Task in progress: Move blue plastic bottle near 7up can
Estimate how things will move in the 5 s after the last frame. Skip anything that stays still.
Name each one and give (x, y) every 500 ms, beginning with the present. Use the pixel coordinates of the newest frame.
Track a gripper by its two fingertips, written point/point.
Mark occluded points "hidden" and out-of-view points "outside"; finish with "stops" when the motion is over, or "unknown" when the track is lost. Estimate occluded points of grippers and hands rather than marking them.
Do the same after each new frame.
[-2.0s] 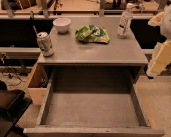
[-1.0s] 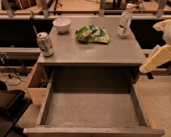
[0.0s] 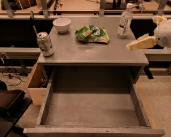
robot gripper with yellow fingers: (127, 47)/(154, 18) (127, 44)/(155, 15) (127, 39)/(157, 14) (128, 33)/(159, 15) (130, 29)/(161, 14) (133, 24)/(162, 13) (131, 21)/(158, 13) (127, 20)/(151, 12) (123, 19)/(145, 12) (122, 19)/(137, 14) (121, 19)/(130, 16)

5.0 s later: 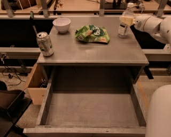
clear plastic bottle with white cap: (126, 21) (125, 21) (125, 21) (125, 14) (123, 7) (109, 10) (96, 9) (92, 8) (86, 13) (80, 20) (73, 26)
robot gripper with yellow fingers: (121, 19)/(130, 16) (120, 18)/(129, 15) (120, 18)/(129, 15) (119, 12)/(129, 8) (116, 5)/(126, 2) (103, 7)/(111, 4) (91, 6)/(98, 2) (87, 5)/(94, 1) (81, 10)/(87, 5) (74, 18)/(79, 12) (66, 25)/(71, 18)

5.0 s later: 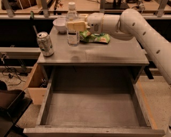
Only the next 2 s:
clear plastic bottle with white cap: (73, 26) (69, 31) (68, 37) (67, 38) (66, 38)
robot gripper with yellow fingers: (66, 25)/(71, 18) (63, 31)/(68, 24) (62, 37)/(67, 29) (61, 37)/(66, 30) (60, 37)/(65, 30)

